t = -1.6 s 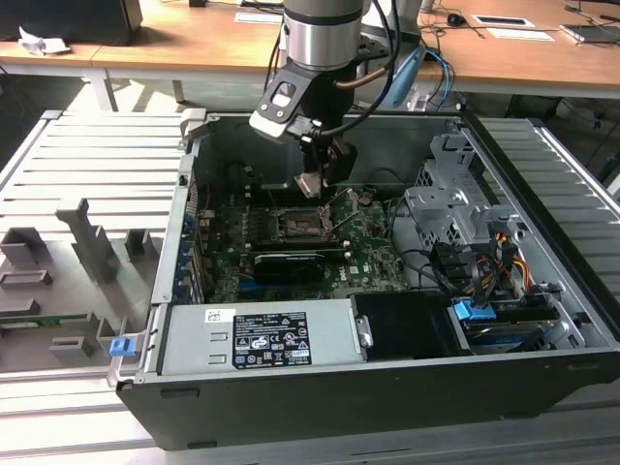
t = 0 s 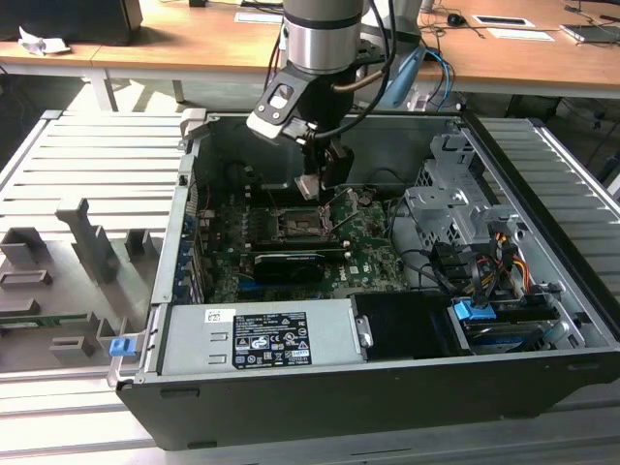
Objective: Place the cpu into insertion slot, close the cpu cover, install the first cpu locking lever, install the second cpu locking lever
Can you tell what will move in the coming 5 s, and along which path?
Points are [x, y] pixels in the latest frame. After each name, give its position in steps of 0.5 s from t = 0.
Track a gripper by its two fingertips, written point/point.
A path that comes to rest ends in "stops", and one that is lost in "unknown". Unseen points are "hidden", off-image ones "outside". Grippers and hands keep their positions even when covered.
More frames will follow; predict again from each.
silver CPU chip: [313, 186] [312, 187] [312, 189] [312, 190] [312, 192] [312, 193] [311, 194] [311, 195] [311, 197] stops
gripper: [324, 201]/[312, 180] [323, 203]/[312, 182] [323, 204]/[312, 183] [323, 206]/[312, 184] [322, 208]/[312, 187] [322, 209]/[312, 188] [321, 211]/[312, 189] [321, 211]/[312, 190] [320, 213]/[312, 192] stops

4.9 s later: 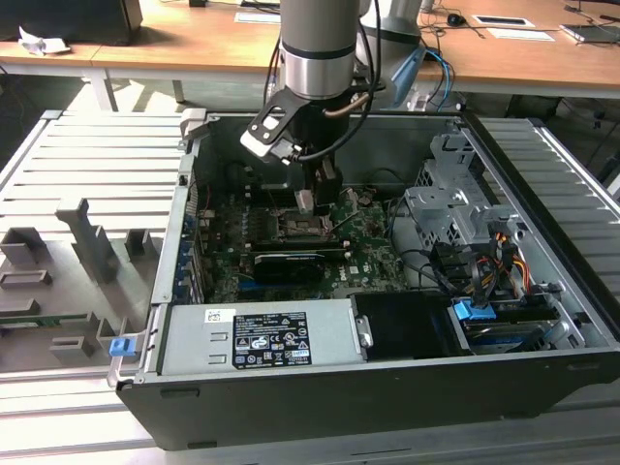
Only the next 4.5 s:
silver CPU chip: [311, 200] [307, 204] [305, 206] [305, 207] [305, 208] stops
gripper: [320, 217]/[312, 195] [316, 221]/[309, 199] [313, 223]/[306, 202] [313, 224]/[306, 202] [313, 225]/[307, 203] [312, 227]/[307, 205] stops

